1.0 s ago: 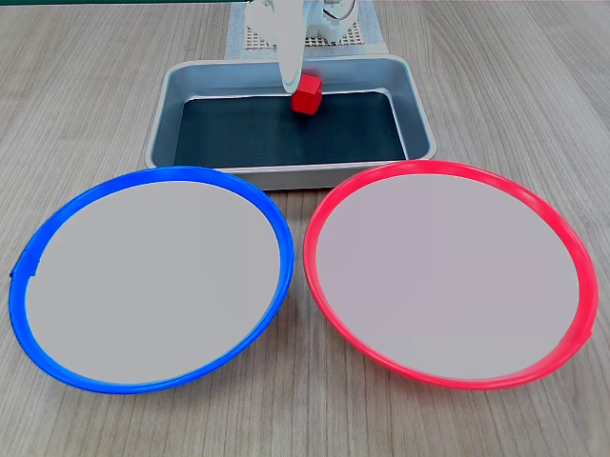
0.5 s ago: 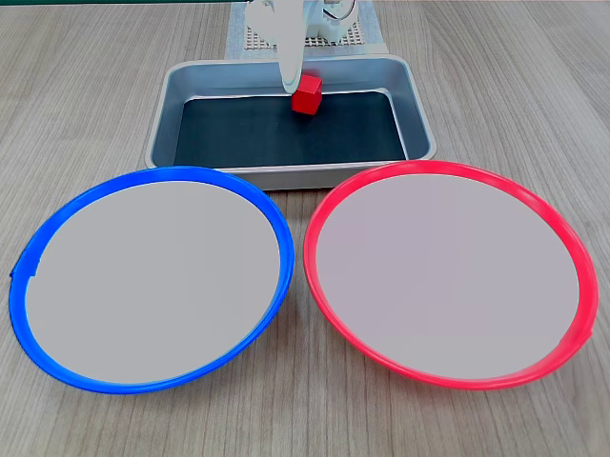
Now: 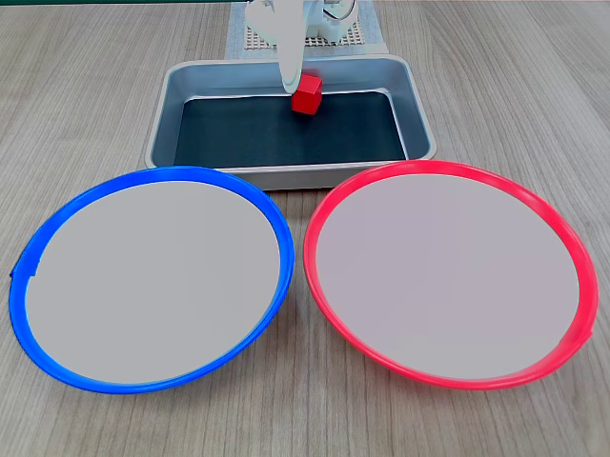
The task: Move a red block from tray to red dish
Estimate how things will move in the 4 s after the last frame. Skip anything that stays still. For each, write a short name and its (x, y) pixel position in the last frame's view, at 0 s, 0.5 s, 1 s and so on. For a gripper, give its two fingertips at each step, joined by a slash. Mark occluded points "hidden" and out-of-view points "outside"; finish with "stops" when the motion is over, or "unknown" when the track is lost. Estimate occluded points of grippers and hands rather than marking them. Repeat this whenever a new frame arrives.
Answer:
red block: (307, 94) (307, 94) (307, 94) (305, 93) (314, 95) (394, 168) (453, 318) (457, 313) (459, 309)
white robot gripper: (289, 89)/(291, 92) (296, 77)/(298, 78) (287, 62)/(306, 64) (283, 74)/(327, 84) (299, 94)/(333, 107) (371, 140)/(427, 162) (397, 187)/(478, 211) (341, 129)/(372, 140) (308, 95)/(308, 97)

